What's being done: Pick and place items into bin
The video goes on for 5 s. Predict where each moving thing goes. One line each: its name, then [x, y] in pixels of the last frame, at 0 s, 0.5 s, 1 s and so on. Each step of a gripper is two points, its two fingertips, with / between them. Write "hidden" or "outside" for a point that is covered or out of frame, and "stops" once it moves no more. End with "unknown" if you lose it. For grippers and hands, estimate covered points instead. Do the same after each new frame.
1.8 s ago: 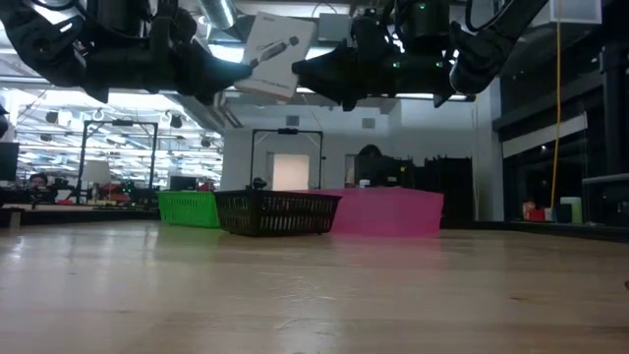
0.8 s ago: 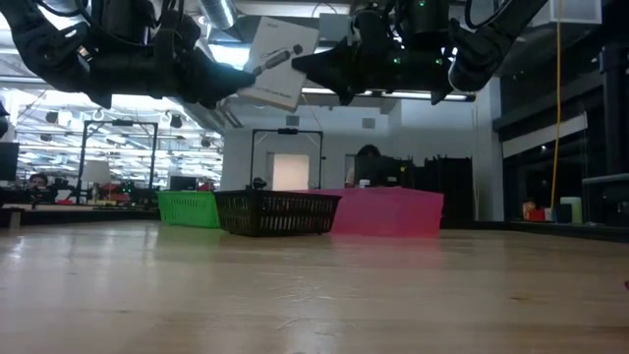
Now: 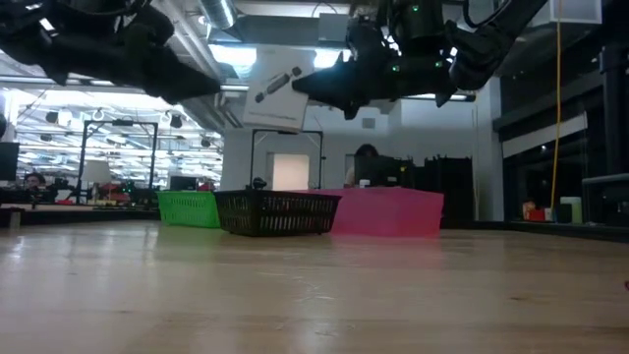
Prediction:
white product box: [279, 88] [320, 117] [349, 141] [366, 158] [374, 170] [377, 177] hidden hidden hidden hidden hidden
robot's left gripper: [221, 87]/[219, 84] [203, 101]/[203, 101] [204, 96]/[204, 96] [207, 87]/[207, 87] [207, 87]/[207, 87] [207, 87]/[207, 87] [207, 87]/[207, 87] [207, 87]/[207, 87] [207, 88]/[207, 88] [203, 83]/[203, 83] [171, 33]/[170, 32]
robot's right gripper: [294, 85]/[294, 86] [331, 112]/[331, 113] [361, 139]/[362, 140] [377, 137]/[378, 138] [378, 162]/[379, 163] [382, 171]/[384, 174] [384, 173]/[391, 179] [377, 158]/[384, 160] [387, 155]/[389, 158] [466, 138]/[466, 138] [588, 129]/[588, 129]

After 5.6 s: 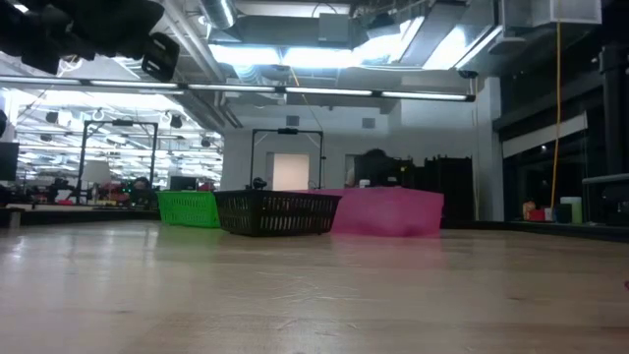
bundled red cable: [627, 285] [627, 285] [627, 285] [627, 285] [627, 285] [608, 223] [587, 156] [558, 100] [482, 112] [407, 123] [370, 114]
robot's left gripper: [159, 10]/[159, 10] [159, 10]/[159, 10] [159, 11]/[159, 11] [159, 12]/[159, 12] [159, 14]/[158, 14] [173, 31]/[173, 31] [173, 35]/[172, 34] [172, 38]/[171, 37] [170, 42]/[170, 42] [169, 49]/[168, 48] [176, 57]/[175, 57]
robot's right gripper: outside outside outside outside outside outside outside outside [474, 179]/[474, 179] [400, 146]/[400, 146] [364, 127]/[364, 127]

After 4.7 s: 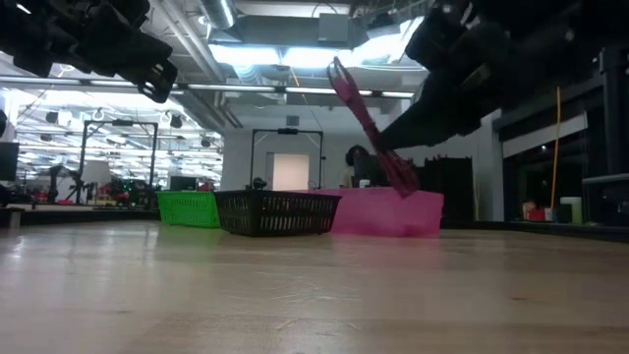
bundled red cable: [371, 129] [369, 100] [364, 82] [351, 71] [338, 60] [317, 60] [295, 60] [283, 58] stops
robot's left gripper: [168, 52]/[167, 51] [195, 75]/[195, 74] [208, 65]/[208, 64] [215, 68]/[211, 63] [219, 66]/[214, 58] [238, 54]/[232, 42] [270, 58]/[266, 48] [284, 53]/[279, 40] [284, 53]/[280, 44] [283, 50]/[282, 49] [283, 55]/[282, 54]
robot's right gripper: [375, 147]/[375, 147] [365, 118]/[365, 118] [361, 101]/[361, 101] [342, 69]/[342, 69] [335, 75]/[335, 75] [334, 74]/[334, 74] [296, 72]/[296, 72] [279, 74]/[279, 74] stops

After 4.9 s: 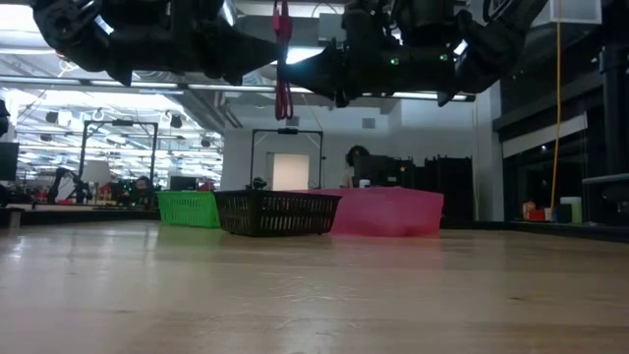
bundled red cable: [283, 58] [265, 64] [229, 77] [220, 100] [217, 120] [216, 141] [210, 169] [206, 170] [203, 172] [210, 195] [210, 195]
robot's left gripper: [283, 52]/[283, 52] [267, 60]/[267, 60] [230, 71]/[230, 70] [222, 95]/[222, 95] [215, 118]/[215, 118] [220, 135]/[220, 135] [215, 166]/[215, 166] [210, 166]/[210, 167] stops
robot's right gripper: [279, 72]/[279, 73] [278, 71]/[280, 78] [293, 87]/[294, 90] [294, 92]/[294, 92] [313, 96]/[313, 96] [316, 98]/[316, 98] stops

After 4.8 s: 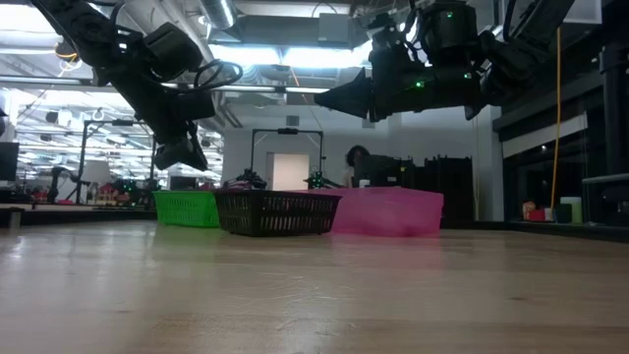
robot's left gripper: [205, 164]/[205, 169] [222, 141]/[222, 143] [211, 111]/[211, 111] [191, 80]/[191, 80] [176, 76]/[176, 76] [169, 71]/[169, 71] [174, 95]/[174, 95] stops
robot's right gripper: [316, 100]/[316, 100] [316, 100]/[316, 100] [319, 113]/[319, 113] [328, 98]/[328, 98] [334, 89]/[334, 89] [331, 82]/[331, 82] [352, 85]/[352, 85] [454, 73]/[454, 73] [481, 46]/[481, 46] [482, 48]/[482, 48] [526, 25]/[526, 25]

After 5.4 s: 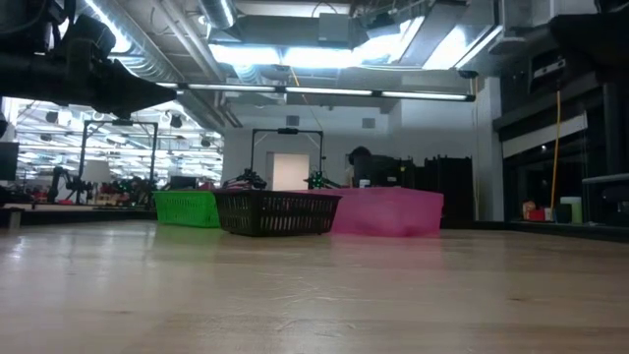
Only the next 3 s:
robot's right gripper: [559, 22]/[559, 22] [578, 50]/[577, 50] stops

